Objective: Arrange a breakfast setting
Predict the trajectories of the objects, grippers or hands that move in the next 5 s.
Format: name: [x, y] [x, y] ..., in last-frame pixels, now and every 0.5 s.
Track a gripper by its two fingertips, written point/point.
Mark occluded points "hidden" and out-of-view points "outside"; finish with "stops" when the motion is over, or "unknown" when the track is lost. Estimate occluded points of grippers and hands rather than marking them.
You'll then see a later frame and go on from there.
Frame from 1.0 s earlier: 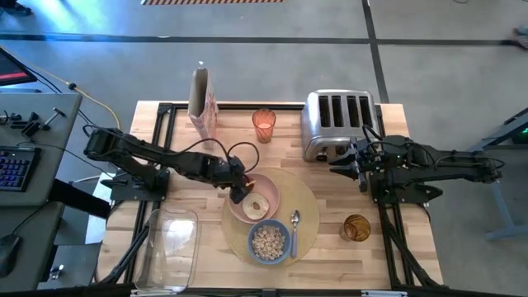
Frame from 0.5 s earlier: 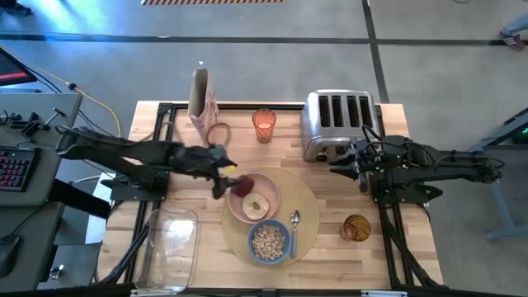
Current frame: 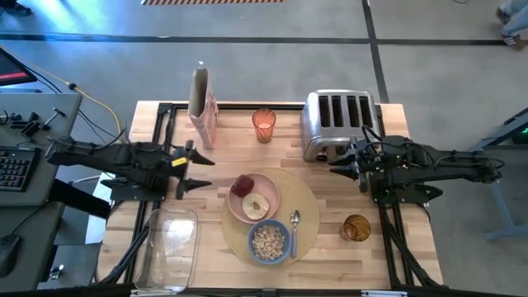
robot's left gripper: [216, 165]/[214, 182] [206, 170]/[201, 187] [210, 175]/[205, 192] stops

